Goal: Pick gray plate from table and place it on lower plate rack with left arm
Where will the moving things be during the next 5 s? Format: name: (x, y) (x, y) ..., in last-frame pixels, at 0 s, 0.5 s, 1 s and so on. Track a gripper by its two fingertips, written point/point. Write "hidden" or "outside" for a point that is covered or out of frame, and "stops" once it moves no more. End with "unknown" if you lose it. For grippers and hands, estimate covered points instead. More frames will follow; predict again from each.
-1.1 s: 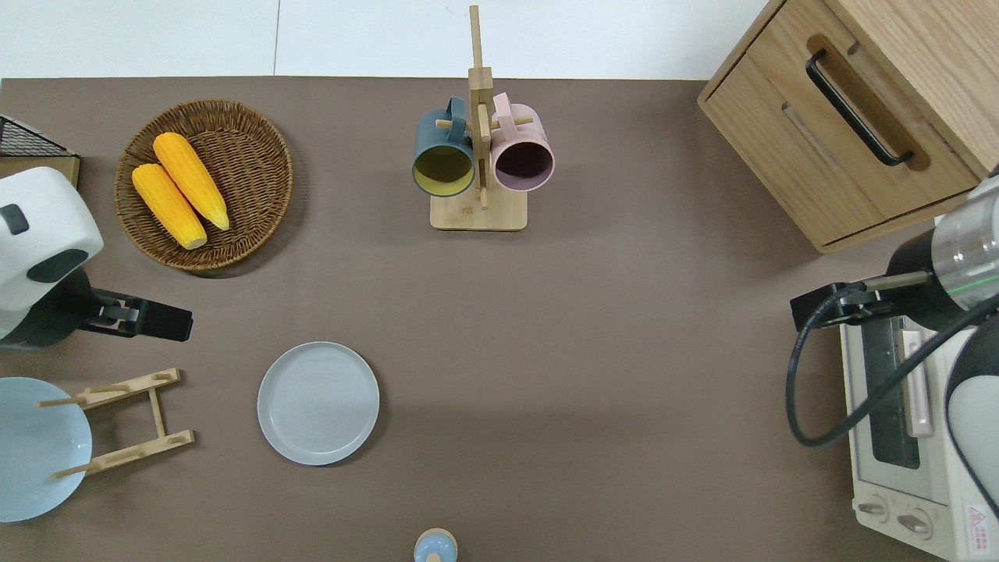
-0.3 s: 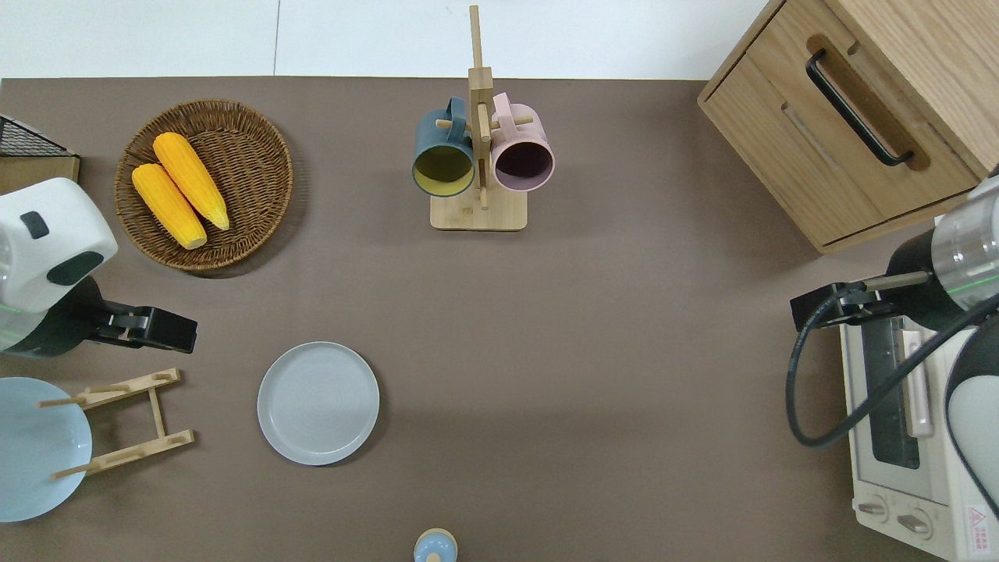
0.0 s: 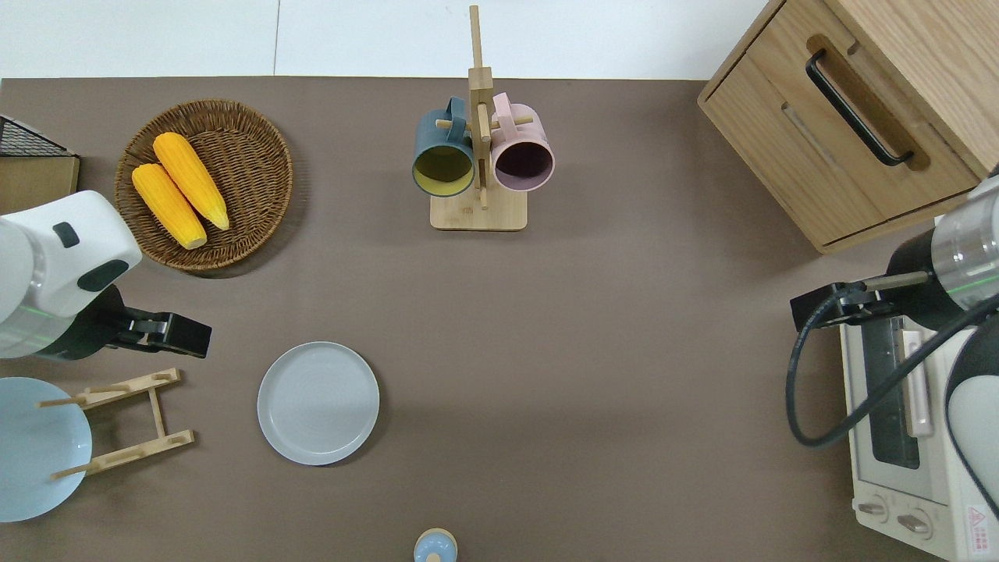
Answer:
gray plate: (318, 403) (318, 403) (318, 403) (318, 403) (318, 403) (318, 403) (322, 403) (324, 398) (322, 390) (298, 373) (252, 371)
robot's left gripper: (203, 349)/(122, 341) (243, 365)/(173, 359) (265, 383)/(202, 379) (277, 395)/(218, 394) (284, 409)/(228, 409) (299, 412)/(246, 412) (284, 410)/(264, 410) (272, 405)/(270, 405) (265, 393)/(263, 393) (238, 374)/(236, 374) (183, 371)/(180, 371)

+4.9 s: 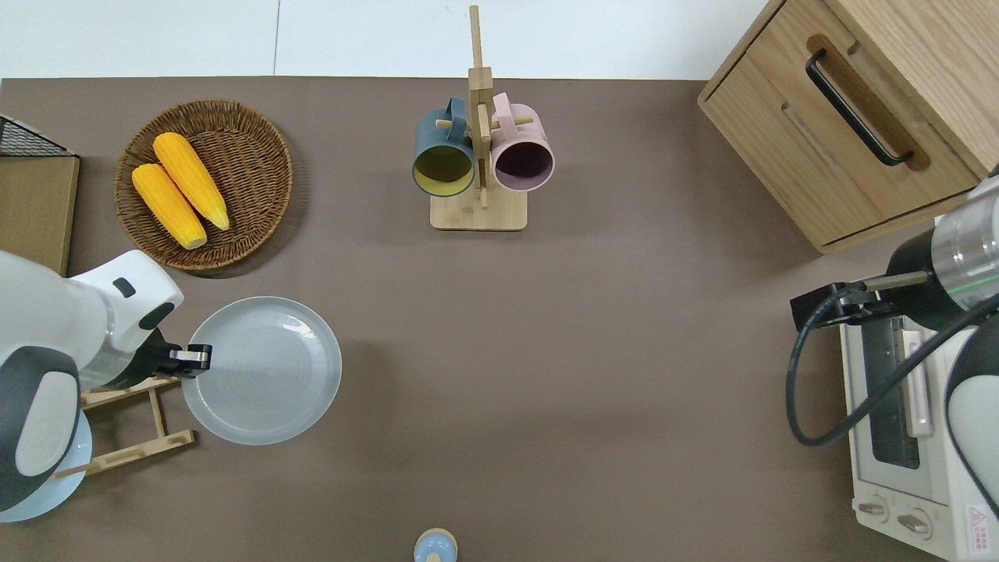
gray plate: (261, 370) (197, 381) (112, 401) (66, 401) hidden (111, 423) stops
robot's left gripper: (192, 371)/(189, 371) (123, 378)/(120, 378) (27, 396)/(24, 396) outside (21, 413)/(18, 413) (39, 426)/(36, 427) (58, 429)/(54, 429) (87, 427)/(33, 430) (116, 424)/(35, 426) (144, 395)/(54, 394) (152, 362)/(59, 363)

